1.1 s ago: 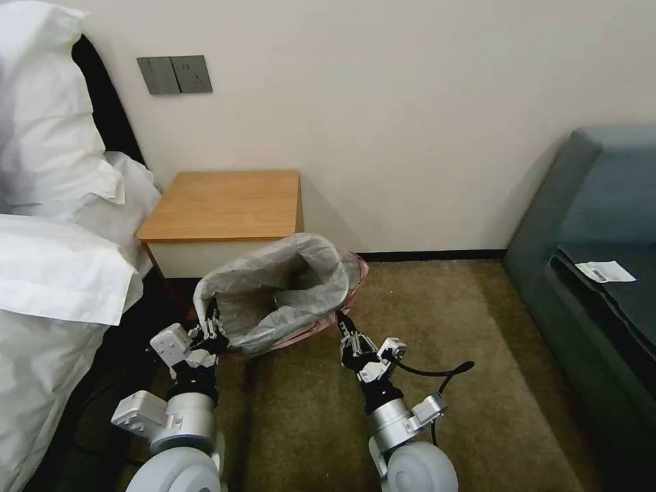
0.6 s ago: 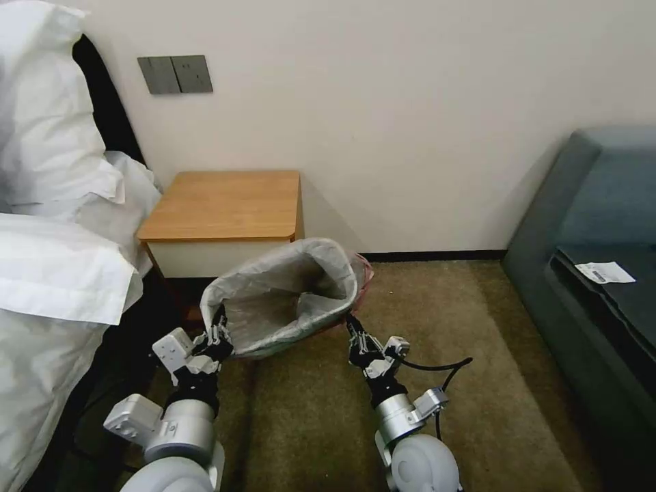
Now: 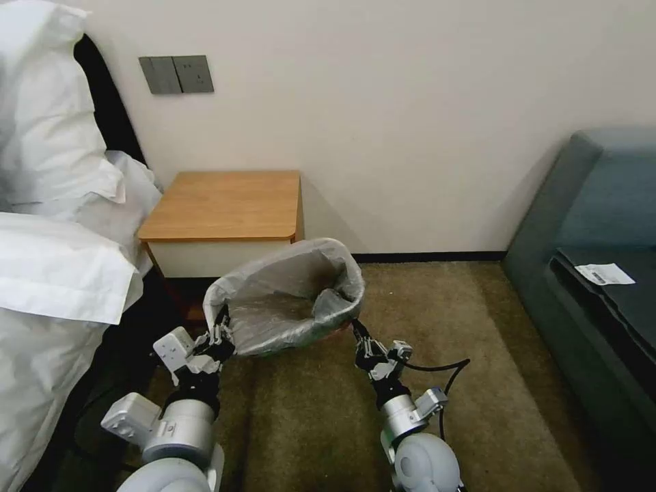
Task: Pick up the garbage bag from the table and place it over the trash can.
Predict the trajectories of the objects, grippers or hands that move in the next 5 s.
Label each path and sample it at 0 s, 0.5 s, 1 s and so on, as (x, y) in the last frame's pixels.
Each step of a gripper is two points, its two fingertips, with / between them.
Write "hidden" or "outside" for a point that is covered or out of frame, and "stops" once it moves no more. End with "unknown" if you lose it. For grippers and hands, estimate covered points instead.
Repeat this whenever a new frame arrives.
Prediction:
translucent plastic garbage bag: (284, 296) (275, 295) (276, 305) (279, 319) (281, 324) (283, 327) (285, 328) (285, 329) (285, 331) (284, 329) (281, 328)
small rectangular trash can: (284, 299) (277, 298) (278, 307) (280, 320) (282, 325) (284, 327) (285, 329) (285, 331) (285, 334) (284, 332) (282, 329)
robot's left gripper: (222, 308)/(225, 306) (213, 304)/(216, 302) (212, 305)/(215, 303) (219, 309)/(223, 309) (226, 312)/(231, 312) (226, 314)/(231, 314) (228, 311)/(233, 311) (231, 311)/(236, 312) (238, 313)/(242, 313) (234, 312)/(238, 312) (224, 309)/(228, 310)
robot's right gripper: (352, 323)/(352, 323) (357, 329)/(348, 329) (387, 302)/(373, 308) (347, 300)/(335, 315) (331, 310)/(325, 326) (307, 311)/(301, 326) (295, 311)/(291, 325) (273, 326)/(269, 339) stops

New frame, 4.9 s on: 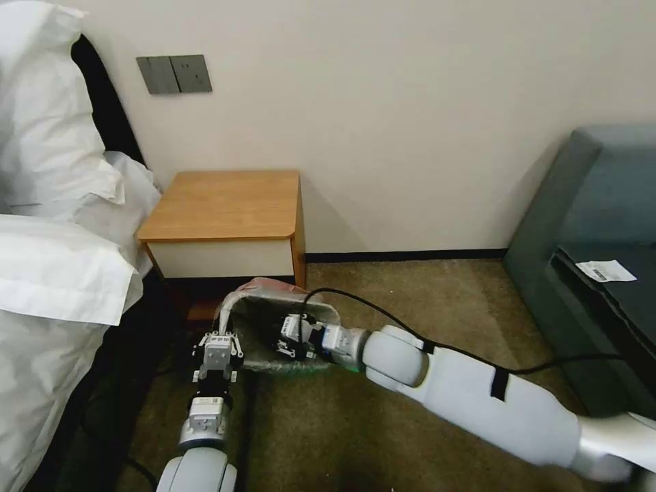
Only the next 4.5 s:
translucent plastic garbage bag: (279, 326) (288, 334) (298, 344) (308, 355) (313, 366) (314, 369) (313, 364) stops
small rectangular trash can: (280, 328) (289, 335) (299, 345) (309, 356) (313, 367) stops
robot's left gripper: (225, 310)/(229, 310) (231, 320)/(235, 320) (247, 330)/(251, 329) (252, 340)/(256, 339) (261, 357)/(264, 356) (260, 361)/(271, 358) (245, 359)/(278, 353) (225, 333)/(268, 329) (219, 313)/(267, 315) (216, 311)/(264, 312)
robot's right gripper: (267, 322)/(262, 336) (308, 320)/(300, 335) (359, 282)/(345, 293) (407, 281)/(392, 284) (388, 284)/(373, 288) (386, 285)/(371, 289) (387, 285)/(372, 289) (390, 295)/(375, 298) (388, 306)/(374, 308) (397, 305)/(384, 308)

